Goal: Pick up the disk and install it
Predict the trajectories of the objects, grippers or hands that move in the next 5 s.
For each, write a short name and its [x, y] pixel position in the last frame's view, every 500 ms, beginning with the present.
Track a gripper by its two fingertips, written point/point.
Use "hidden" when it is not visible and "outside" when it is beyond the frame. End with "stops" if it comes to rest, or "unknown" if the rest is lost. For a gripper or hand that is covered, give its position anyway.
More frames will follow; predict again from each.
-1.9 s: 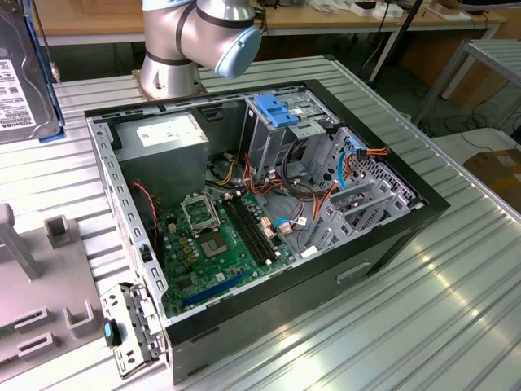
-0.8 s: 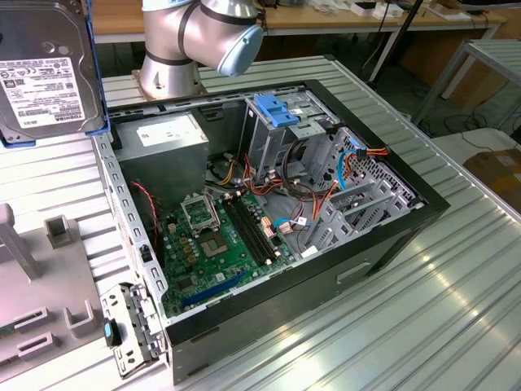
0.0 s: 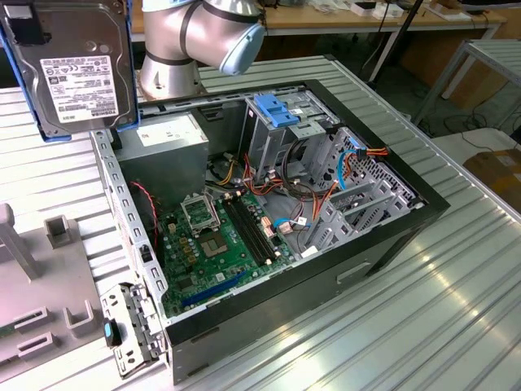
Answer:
hard disk in blue caddy: [76, 65] [87, 64] [102, 63] [120, 61] [140, 60] [160, 60] [180, 59] [191, 58] [195, 58] stops
gripper: [34, 32]/[37, 45] [49, 31]/[53, 44] [69, 30]/[73, 43] [90, 30]/[95, 42] [112, 30]/[118, 42] [135, 30]/[141, 41] [157, 30]/[163, 41] [171, 30]/[178, 41] stops

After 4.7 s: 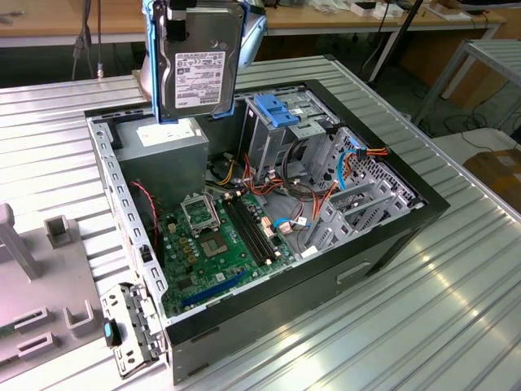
hard disk in blue caddy: [195, 58] [196, 59] [202, 64] [215, 77] [229, 89] [242, 101] [256, 111] [276, 112] [299, 120] [327, 135] [343, 140]
gripper: [172, 30]/[179, 41] [172, 30]/[179, 41] [174, 32]/[181, 43] [179, 41]/[187, 52] [193, 60]/[202, 72] [211, 78]/[221, 92] [239, 79]/[249, 92] [262, 77]/[273, 90] [286, 96]/[298, 110] [309, 108]/[322, 123] [334, 112]/[348, 127]

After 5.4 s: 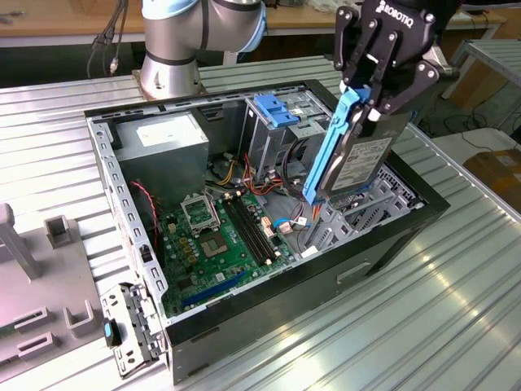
hard disk in blue caddy: [359, 146] [372, 145] [385, 145] [386, 147] [387, 148] [387, 150] [388, 151] [388, 154] [387, 156] stops
gripper: [348, 117]/[363, 131] [365, 117]/[380, 131] [377, 117]/[393, 130] [379, 116]/[394, 130] [381, 116]/[396, 130] [381, 119]/[397, 132] [380, 123]/[396, 136] [380, 128]/[395, 141] stops

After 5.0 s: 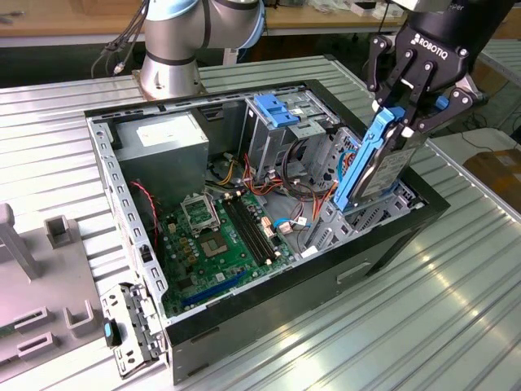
hard disk in blue caddy: [386, 158] [385, 158] [385, 158] [385, 158] [385, 159] [384, 157] [383, 157] [383, 160] [379, 167] [374, 175] [369, 183]
gripper: [379, 131]/[394, 144] [378, 131]/[394, 145] [378, 132]/[394, 145] [378, 132]/[394, 145] [377, 133]/[393, 147] [379, 130]/[394, 144] [378, 130]/[393, 144] [377, 132]/[392, 146] [375, 139]/[390, 153] [372, 147]/[386, 161] [367, 157]/[381, 171]

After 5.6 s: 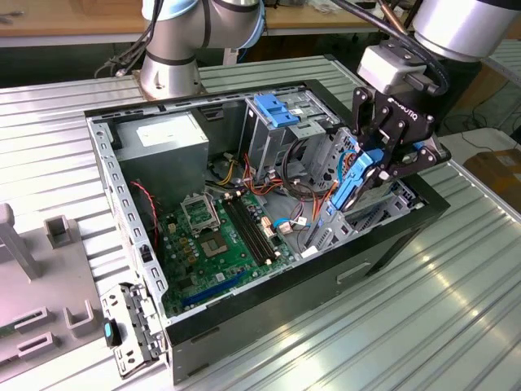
hard disk in blue caddy: [364, 192] [353, 207] [344, 218] stops
gripper: [362, 169]/[375, 183] [362, 169]/[375, 183] [360, 167]/[377, 185] [363, 169]/[377, 184] [371, 177]/[371, 178] [374, 180]/[375, 180] [372, 186]/[373, 187] [369, 191]/[370, 192] [367, 194]/[368, 195] [370, 190]/[370, 191] [371, 188]/[372, 188]

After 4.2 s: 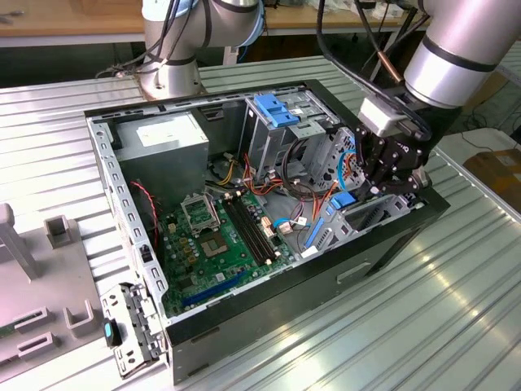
gripper: [366, 195]/[367, 195] [371, 188]/[372, 189] stops

